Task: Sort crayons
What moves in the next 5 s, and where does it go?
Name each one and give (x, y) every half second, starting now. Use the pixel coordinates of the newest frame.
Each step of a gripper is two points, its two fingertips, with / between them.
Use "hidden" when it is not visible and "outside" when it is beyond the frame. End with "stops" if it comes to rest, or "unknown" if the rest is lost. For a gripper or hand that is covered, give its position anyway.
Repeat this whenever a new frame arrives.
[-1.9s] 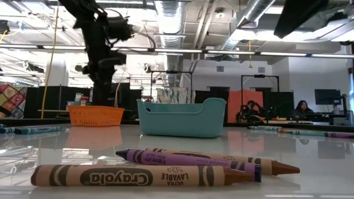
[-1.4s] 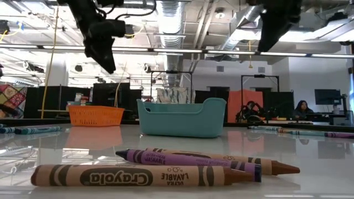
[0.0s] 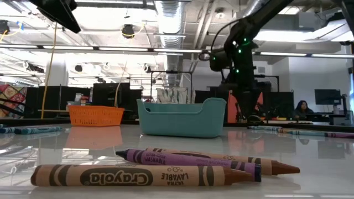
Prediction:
magenta crayon: (258, 128) (258, 128) (257, 128) (253, 128) (246, 127) (239, 127) (231, 116) (223, 102) (214, 87) (209, 62) (204, 33)
left gripper: (77, 33)/(81, 30) (69, 25)/(73, 22) (64, 21)/(69, 17) (66, 20)/(70, 16) (67, 20)/(71, 16) (68, 19)/(72, 16) (65, 21)/(69, 17) (61, 23)/(65, 20) (57, 26)/(62, 22) (54, 26)/(59, 23) (52, 26)/(56, 23)
right gripper: (244, 118)/(249, 119) (240, 123)/(250, 123) (244, 127)/(253, 127) (240, 127)/(249, 128) (240, 128)/(247, 128) (239, 128)/(244, 129) (233, 117)/(238, 118) (225, 103)/(231, 104) (218, 89)/(223, 90) (214, 64)/(219, 68) (211, 38)/(216, 43)

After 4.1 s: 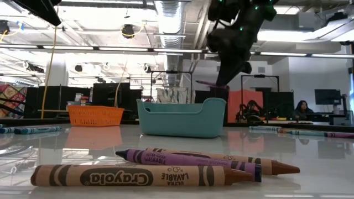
magenta crayon: (212, 85) (208, 56) (204, 28) (198, 11) hidden hidden hidden hidden hidden hidden (132, 24)
left gripper: (56, 26)/(61, 23) (54, 26)/(58, 23) (51, 27)/(56, 23) (56, 28)/(61, 24) outside outside outside outside outside outside (131, 20)/(135, 18)
right gripper: (216, 86)/(222, 87) (213, 59)/(219, 63) (210, 33)/(216, 38) (204, 17)/(209, 23) (197, 12)/(201, 17) (190, 7)/(194, 11) (187, 5)/(191, 8) (187, 4)/(191, 7) (186, 3)/(192, 8) (179, 7)/(192, 20) (174, 28)/(179, 37)

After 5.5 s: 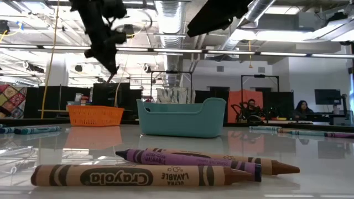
magenta crayon: (113, 75) (100, 105) hidden hidden hidden hidden hidden hidden hidden hidden hidden
left gripper: (113, 75)/(116, 72) (98, 106)/(102, 106) (96, 111)/(106, 111) (91, 67)/(97, 62) (67, 61)/(73, 57) (53, 94)/(63, 90) (32, 115)/(45, 112) (12, 116)/(23, 112) (0, 117)/(10, 113) outside outside
right gripper: (187, 26)/(190, 37) (200, 20)/(201, 31) (207, 18)/(208, 29) (208, 18)/(209, 29) (209, 18)/(209, 29) (212, 22)/(214, 30) (218, 32)/(222, 37) (222, 35)/(226, 40) (224, 37)/(228, 42) (227, 39)/(231, 43) (233, 39)/(237, 44)

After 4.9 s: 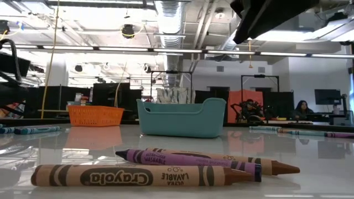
blue crayon: (23, 130) (23, 130) (23, 130) (23, 130) (24, 130) (26, 130) (27, 120) (57, 94) (113, 74) (154, 70) (174, 84)
teal crayon: (38, 130) (38, 130) (38, 130) (38, 130) (40, 130) (45, 130) stops
left gripper: outside outside (0, 119)/(15, 117) (1, 126)/(17, 124) (0, 129)/(11, 128) (2, 132)/(10, 130) (1, 123)/(9, 121) (33, 97)/(39, 95) (90, 79)/(95, 76) (132, 76)/(137, 74) (152, 88)/(156, 86)
right gripper: (233, 39)/(237, 44) (234, 40)/(238, 45) (233, 42)/(237, 46) (233, 41)/(238, 46) (233, 41)/(238, 45) (233, 40)/(238, 45) (236, 40)/(241, 45) (236, 43)/(241, 47) (227, 43)/(232, 47) (245, 52)/(250, 56) (288, 61)/(293, 64)

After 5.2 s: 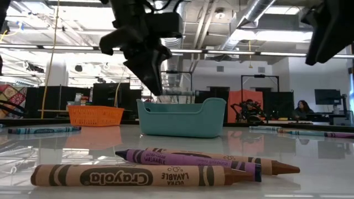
orange crayon: (293, 131) (293, 131) (293, 131) (293, 131) (293, 131) (288, 128) (263, 115) (237, 102) (204, 91) (183, 98) hidden
left gripper: (157, 96)/(161, 94) (153, 99)/(161, 98) (155, 87)/(163, 85) (160, 47)/(166, 43) (139, 28)/(145, 24) (118, 15)/(126, 11) (102, 26)/(111, 21) (85, 37)/(97, 32) (65, 52)/(77, 46) (39, 48)/(52, 42) (12, 36)/(26, 31)
right gripper: (306, 62)/(311, 65) (314, 70)/(323, 73) (302, 96)/(307, 99) (294, 112)/(299, 113) (293, 122)/(299, 123) (287, 128)/(293, 129) (261, 115)/(266, 116) (235, 101)/(239, 103) (200, 88)/(204, 91) (178, 96)/(182, 99) (177, 106)/(184, 109)

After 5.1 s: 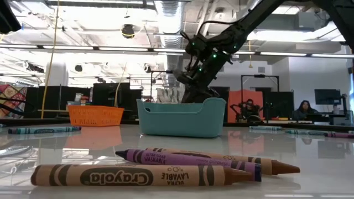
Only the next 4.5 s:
left gripper: (7, 34)/(21, 28) (13, 38)/(26, 33) (41, 52)/(51, 48) (103, 82)/(107, 80) (106, 91)/(110, 89) (94, 94)/(100, 93) (83, 98)/(89, 97) (79, 114)/(87, 114) (75, 124)/(82, 124) (72, 129)/(80, 129)
right gripper: (178, 108)/(185, 111) (174, 94)/(182, 98) (183, 69)/(189, 74) (208, 26)/(211, 35) outside outside outside outside outside outside

